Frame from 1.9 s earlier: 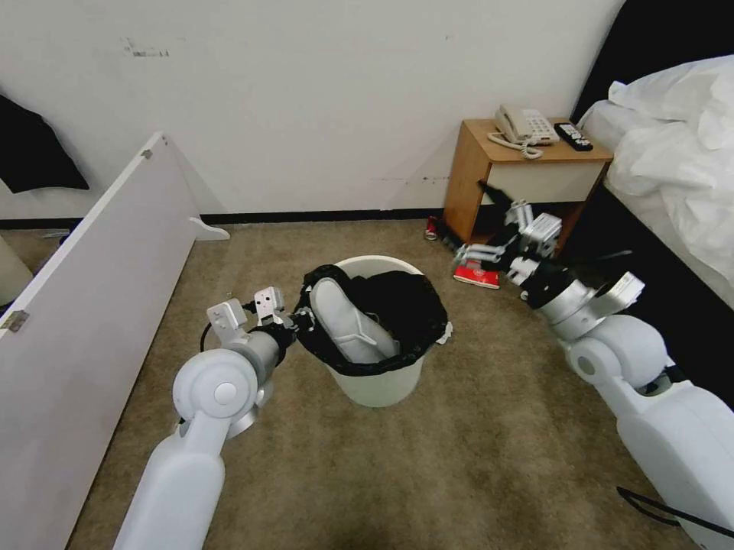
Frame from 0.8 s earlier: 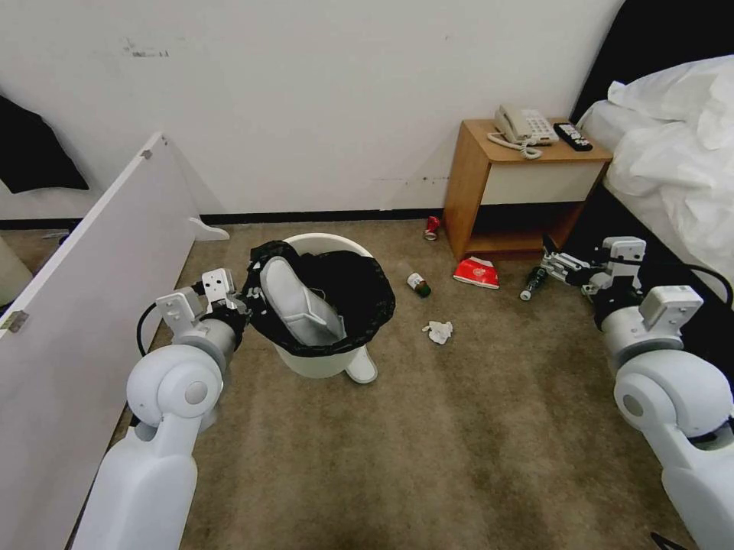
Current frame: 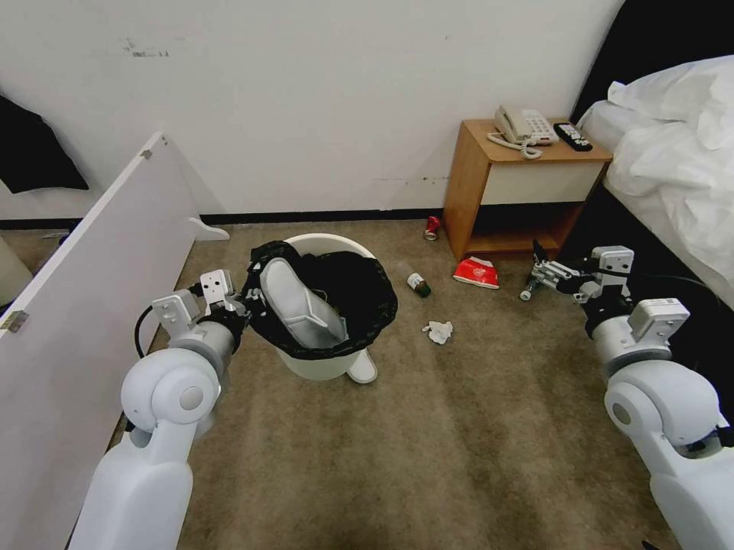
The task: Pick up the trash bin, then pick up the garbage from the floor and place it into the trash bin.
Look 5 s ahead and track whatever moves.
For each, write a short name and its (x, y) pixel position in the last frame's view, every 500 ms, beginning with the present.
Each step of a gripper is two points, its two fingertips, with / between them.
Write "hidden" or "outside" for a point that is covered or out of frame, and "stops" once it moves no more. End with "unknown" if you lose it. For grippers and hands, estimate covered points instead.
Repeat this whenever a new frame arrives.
white slipper: (353, 352) (353, 352) (353, 354) (352, 358) (352, 365) (353, 372) (353, 381) (351, 392) (352, 406) (351, 419) (352, 435)
crumpled white tissue: (438, 332) (438, 332) (438, 334) (438, 338) (440, 344) (442, 350) (445, 359) (446, 369) (450, 382) (452, 394) (456, 410)
robot's right gripper: (598, 239)/(536, 242) (598, 237)/(536, 241) (597, 235)/(535, 239) (596, 235)/(534, 239) (593, 234)/(532, 238) (592, 233)/(531, 237) (590, 237)/(530, 241) (594, 246)/(532, 252) (603, 256)/(540, 263) stops

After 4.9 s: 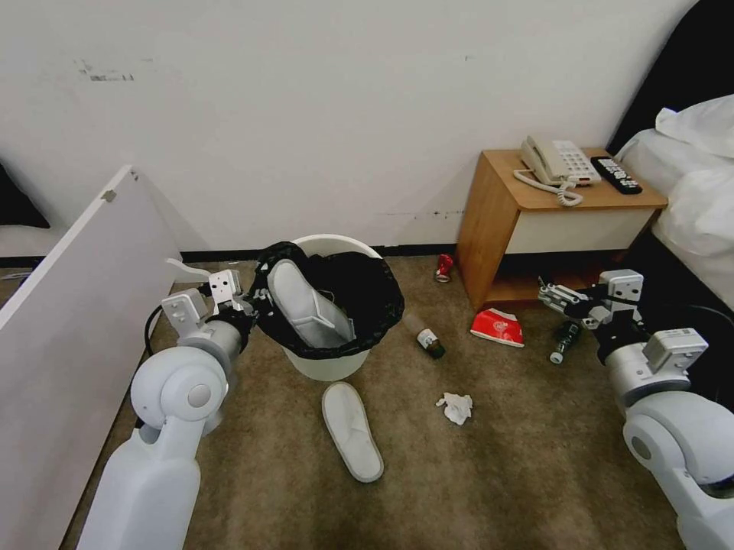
white slipper: (352, 432) (353, 445) (353, 455) stops
crumpled white tissue: (455, 408) (458, 419) (461, 429) stops
robot's right gripper: (603, 257)/(540, 264) (602, 257)/(539, 264) (601, 253)/(538, 261) (593, 254)/(532, 263) (512, 275)/(465, 297) (456, 309)/(420, 340) (430, 342)/(400, 376) (413, 377)/(387, 413) (405, 394)/(379, 430) (399, 400)/(372, 433) (399, 406)/(369, 432)

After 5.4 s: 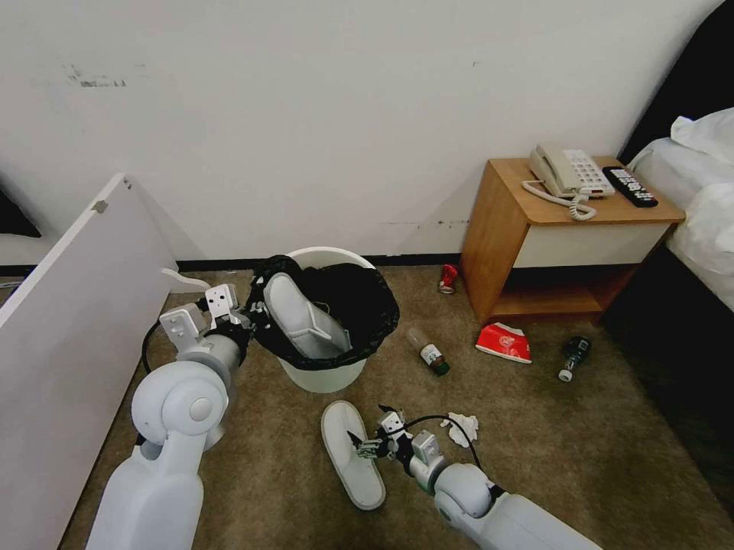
white slipper: (353, 455) (353, 455) (353, 455) (353, 455) (353, 455) (353, 455) (357, 451) (365, 436) (403, 415) (452, 386) (473, 327)
robot's right gripper: (382, 407)/(351, 433) (375, 409)/(344, 434) (365, 413)/(331, 436) (368, 421)/(334, 442) (369, 423)/(335, 444) (362, 428)/(339, 443) (355, 436)/(350, 439) (357, 427)/(357, 427) (394, 401)/(394, 401) (451, 380)/(450, 380) (476, 311)/(476, 311)

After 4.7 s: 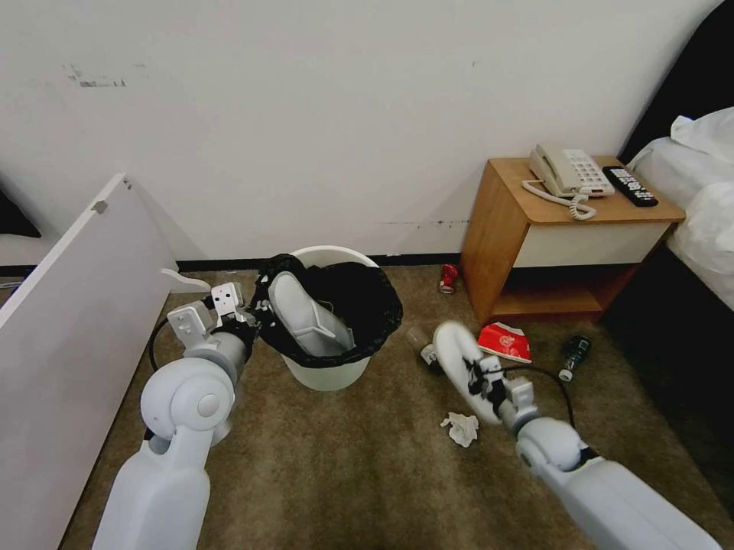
white trash bin with black liner: (327, 316) (331, 326) (339, 335) (363, 340) (388, 344) (407, 347) (406, 345) (404, 344) (396, 338) (376, 327) (361, 319)
white slipper: (469, 372) (475, 296) (474, 237) (448, 245) (421, 253) (400, 265) (398, 292) (396, 319) (387, 330) (368, 320) (352, 312)
white slipper: (309, 316) (311, 325) (318, 332) (343, 334) (368, 336) (387, 338) (384, 338) (381, 337) (372, 333) (352, 324) (338, 317)
robot's left gripper: (267, 298)/(269, 297) (267, 305)/(269, 304) (278, 317)/(280, 316) (306, 327)/(308, 326) (343, 322)/(345, 321) (352, 318)/(354, 317) (350, 317)/(352, 317) (348, 317)/(350, 316) (342, 315)/(344, 314) (318, 305)/(320, 305) (300, 296)/(302, 295)
robot's right gripper: (464, 361)/(464, 361) (487, 271)/(487, 271) (472, 221)/(472, 221) (416, 237)/(416, 237) (404, 253)/(404, 254) (406, 254)/(406, 254) (408, 250)/(404, 254) (419, 241)/(394, 264) (434, 230)/(396, 263) (503, 172)/(455, 197) (544, 193)/(494, 216)

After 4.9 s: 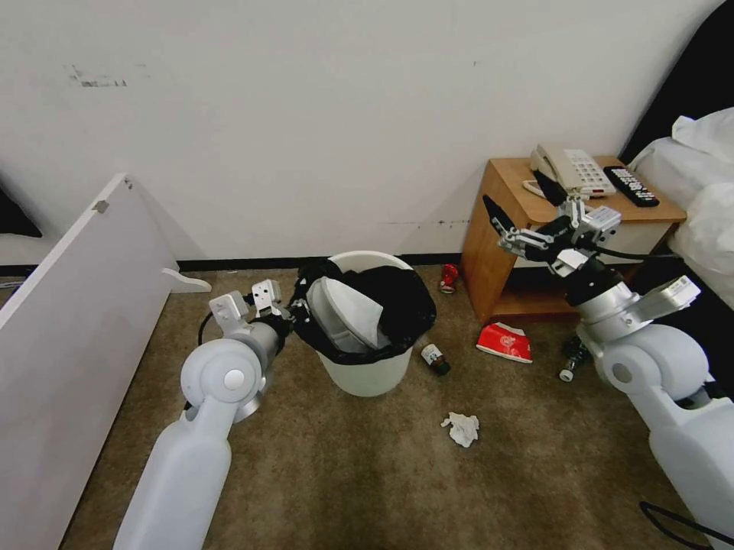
white trash bin with black liner: (364, 321) (350, 309) (349, 309) (349, 309) (349, 311) stops
white slipper: (354, 314) (342, 305) stops
white slipper: (341, 319) (327, 309) stops
robot's left gripper: (304, 299)/(306, 298) (293, 290)/(295, 289) (289, 290)/(291, 289) (291, 291)/(293, 290) stops
robot's right gripper: (541, 182)/(491, 205) (548, 247)/(497, 263) (527, 318)/(482, 333) (504, 347)/(462, 362) (484, 373)/(447, 387) (483, 383)/(447, 395) (487, 389)/(452, 400) (478, 396)/(443, 408) (477, 403)/(443, 415) (474, 407)/(440, 420) (484, 413)/(450, 426)

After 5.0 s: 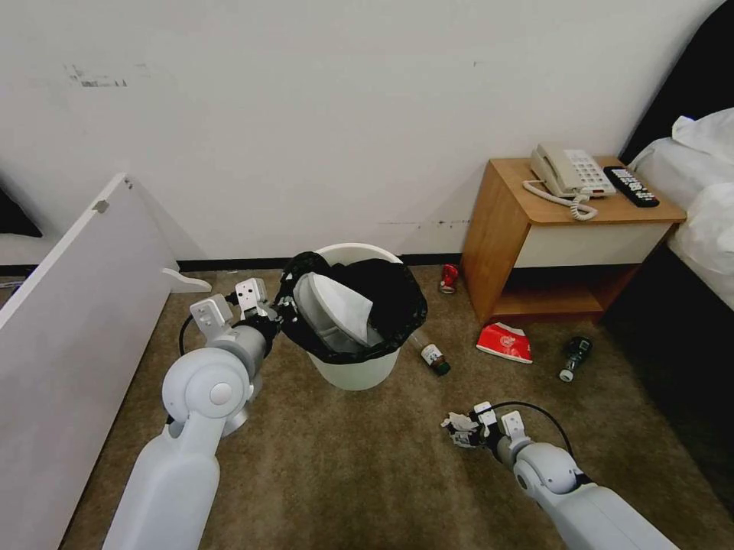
white trash bin with black liner: (353, 314) (354, 315) (354, 315) (354, 314) (355, 314) (356, 316) (356, 320) (358, 327) (365, 338) (373, 346) (381, 344)
white slipper: (345, 309) (346, 311) (346, 311) (346, 311) (347, 311) (347, 313) (347, 316) (350, 322) (358, 332) (366, 339) (373, 336)
white slipper: (329, 314) (330, 315) (330, 315) (330, 315) (331, 315) (331, 317) (331, 321) (334, 327) (342, 336) (350, 342) (357, 340)
crumpled white tissue: (461, 429) (461, 429) (457, 427) (456, 425) (459, 404) (472, 347) (479, 294) (465, 269) (436, 268) (424, 272) (415, 284)
robot's left gripper: (293, 296)/(295, 295) (294, 296)/(296, 296) (294, 296)/(296, 295) (295, 296)/(297, 295) (295, 296)/(297, 295) (295, 298)/(297, 297) (295, 301)/(298, 300) (299, 307)/(301, 306) (308, 313)/(310, 312) (318, 322)/(320, 321) (327, 317)/(329, 317)
robot's right gripper: (484, 413)/(450, 426) (479, 416)/(451, 428) (464, 421)/(454, 426) (459, 420)/(459, 420) (464, 403)/(464, 403) (477, 343)/(477, 343) (491, 284)/(491, 284) (474, 261)/(474, 261) (439, 266)/(439, 266) (431, 270)/(431, 270) (422, 283)/(422, 283)

